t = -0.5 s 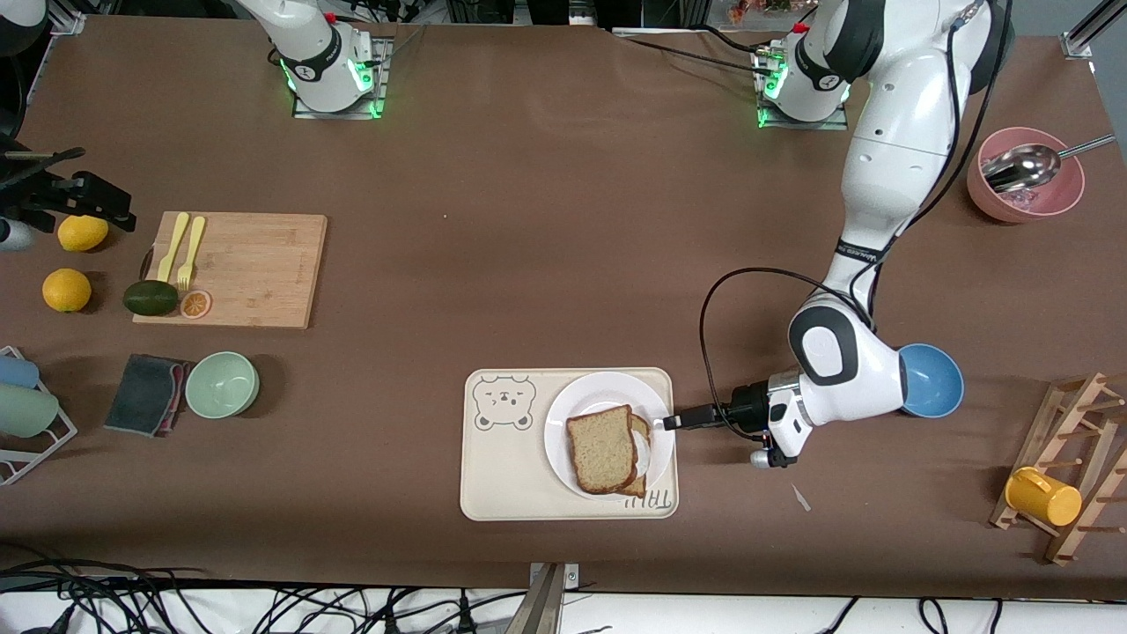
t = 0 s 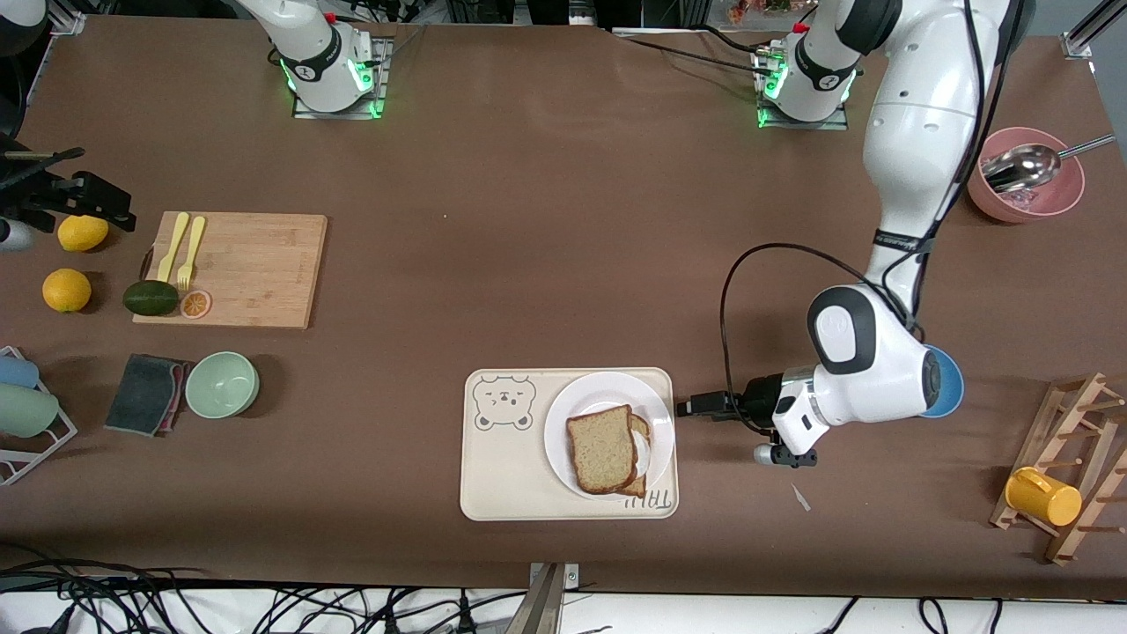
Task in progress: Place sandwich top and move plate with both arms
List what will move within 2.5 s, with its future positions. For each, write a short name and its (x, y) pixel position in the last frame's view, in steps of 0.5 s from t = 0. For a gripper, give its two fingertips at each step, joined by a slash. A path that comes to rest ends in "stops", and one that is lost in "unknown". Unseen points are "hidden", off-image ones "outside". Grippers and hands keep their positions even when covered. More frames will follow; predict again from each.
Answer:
robot's left gripper: (679, 409)/(711, 414) (731, 385)/(776, 393) (863, 350)/(923, 353) (952, 282)/(1020, 280) (971, 256)/(1042, 252) (964, 256)/(1035, 254)

